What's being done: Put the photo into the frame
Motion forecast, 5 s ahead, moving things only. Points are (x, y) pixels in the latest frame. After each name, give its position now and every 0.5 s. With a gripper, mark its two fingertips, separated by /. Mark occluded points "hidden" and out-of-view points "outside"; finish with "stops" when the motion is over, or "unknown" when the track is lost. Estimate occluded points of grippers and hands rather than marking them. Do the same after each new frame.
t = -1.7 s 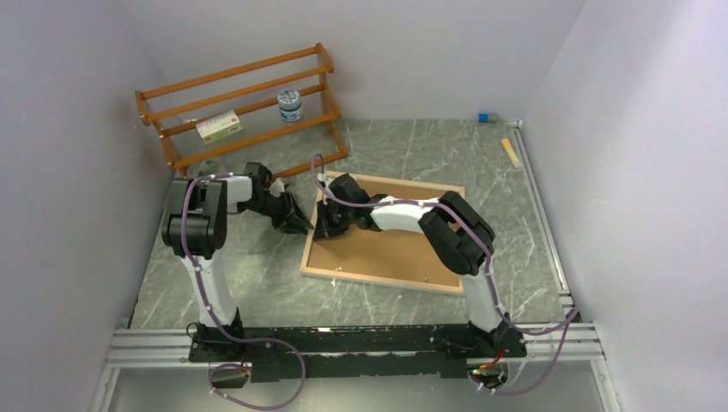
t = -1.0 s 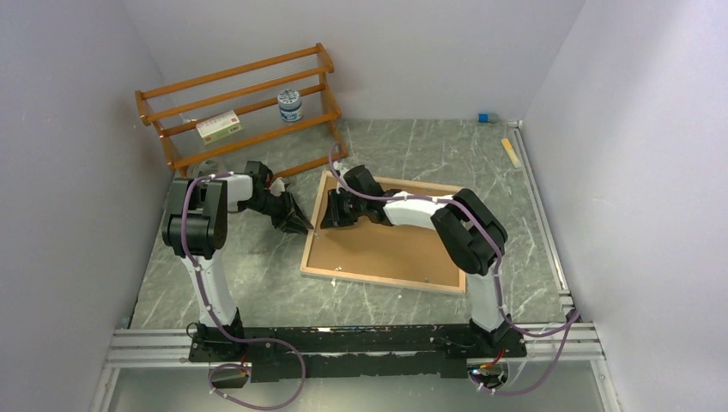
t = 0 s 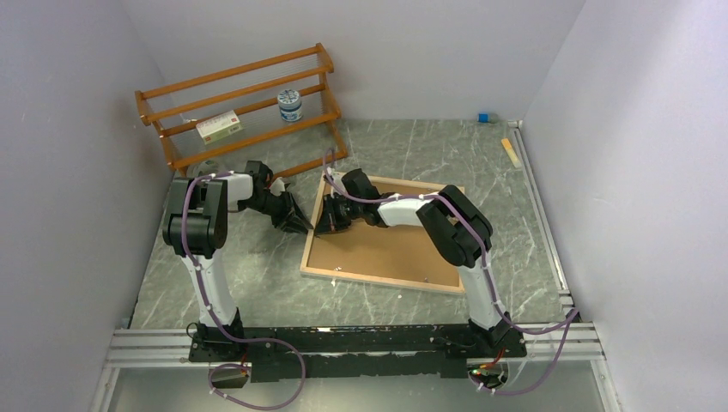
wooden picture frame with photo: (388, 230) (388, 230) (388, 230) (390, 231) (395, 234) (400, 237) (407, 234) (416, 226) (416, 225) (403, 229) (386, 239)
robot's left gripper: (309, 232)/(312, 228) (308, 233)/(315, 226) (288, 244)/(307, 232) (301, 278)/(321, 269) (311, 271)/(330, 260) (311, 258)/(327, 244) (324, 227)/(336, 214) (325, 208)/(339, 195) (325, 220)/(340, 203) (326, 212)/(341, 197) (308, 212)/(320, 203)
robot's right gripper: (315, 234)/(315, 234) (329, 198)/(339, 198) (410, 158)/(433, 165) (400, 162)/(421, 167) (400, 171)/(421, 177) (412, 190)/(434, 198) (402, 187)/(422, 196) (413, 174)/(435, 183) (447, 176)/(469, 189) (437, 189)/(456, 202) (421, 212)/(441, 225)

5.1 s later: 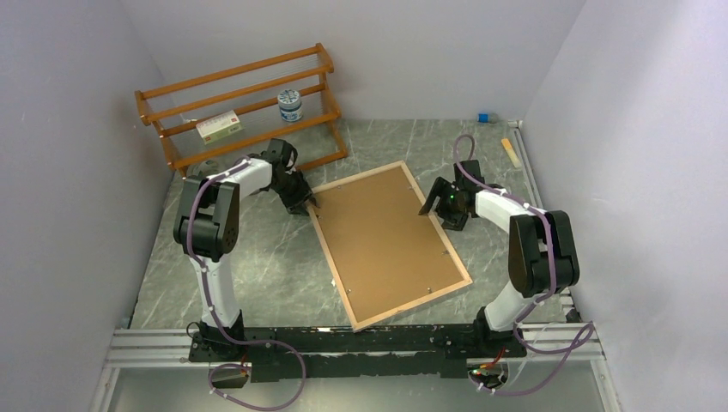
robot's left gripper: (308, 214)/(318, 207) (309, 226)/(319, 221) (301, 227)/(319, 219) (302, 218)/(311, 213) (306, 219)/(312, 218) (299, 218)/(311, 214) (300, 216)/(307, 212) stops
robot's right gripper: (420, 213)/(441, 225) (420, 217)/(440, 227) (418, 217)/(438, 227) (417, 217)/(436, 227) (415, 217)/(434, 227) (415, 217)/(434, 227) (371, 200)/(380, 201) (313, 213)/(320, 212) (308, 220)/(313, 219) stops

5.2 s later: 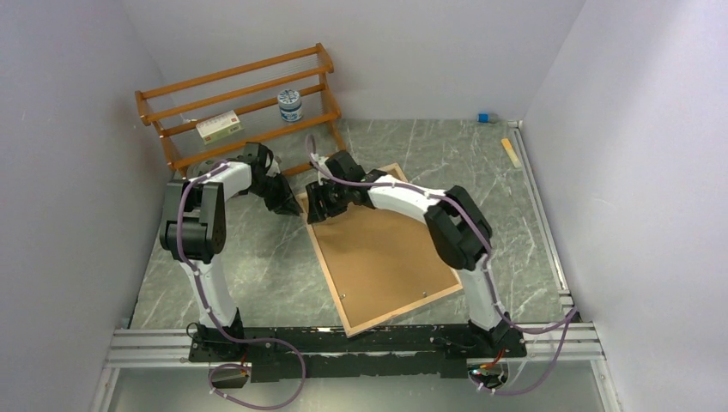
wooden picture frame with photo: (377, 244) (377, 244) (376, 244) (372, 244) (358, 238) (353, 237) (348, 236) (345, 233) (330, 228) (335, 225) (356, 221)
robot's left gripper: (298, 213)/(301, 210) (257, 209)/(274, 198) (248, 245)/(267, 228) (270, 244)/(287, 226) (291, 226)/(300, 211) (292, 219)/(295, 214) (285, 209)/(288, 203) (284, 207)/(287, 201) (261, 186)/(278, 160) (219, 159)/(244, 134) (220, 180)/(246, 156)
robot's right gripper: (309, 221)/(321, 216) (309, 239)/(328, 232) (317, 262)/(327, 258) (320, 261)/(322, 260) (308, 252)/(309, 251) (307, 258)/(316, 252) (301, 255)/(320, 235) (312, 243)/(317, 237) (311, 229)/(316, 221) (324, 208)/(331, 201) (357, 187)/(363, 183)

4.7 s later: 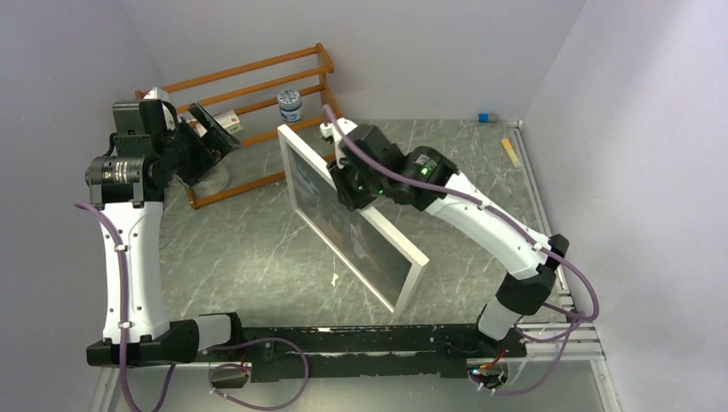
wooden picture frame with photo: (347, 225) (364, 217) (354, 221) (349, 230) (346, 238) (346, 240) (346, 241) (349, 243) stops
robot's left gripper: (214, 168)/(240, 143) (233, 197)/(258, 174) (250, 197)/(274, 180) (256, 203)/(279, 188) (261, 221)/(283, 207) (266, 222)/(287, 208) (267, 217)/(287, 203) (279, 217)/(295, 203) (278, 229)/(296, 215) (267, 252)/(290, 235) (250, 233)/(277, 218)
robot's right gripper: (341, 198)/(348, 194) (373, 178)/(378, 176) (372, 171)/(374, 171) (365, 187)/(367, 188) (363, 199)/(370, 202) (378, 175)/(397, 178) (424, 213)/(448, 227) (414, 237)/(436, 255) (411, 230)/(433, 246) (413, 202)/(436, 214) (439, 187)/(465, 199)

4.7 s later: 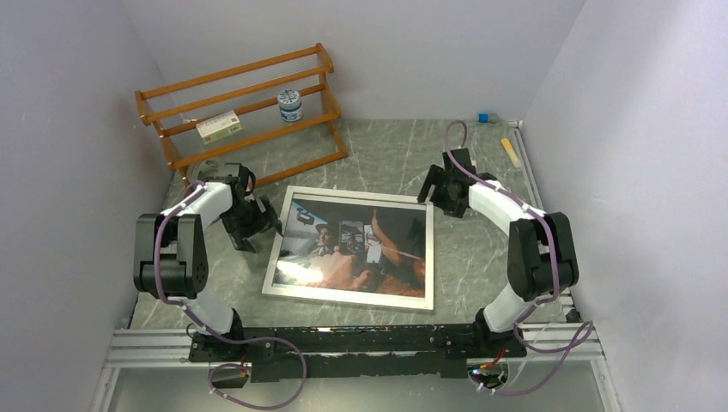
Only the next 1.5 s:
robot's left gripper: (256, 251)/(281, 235) (244, 217)/(272, 204) (200, 190)/(236, 177) (173, 225)/(212, 207)
robot's right gripper: (421, 200)/(445, 211) (466, 179)/(493, 195) (519, 190)/(547, 215) (524, 205)/(559, 231)

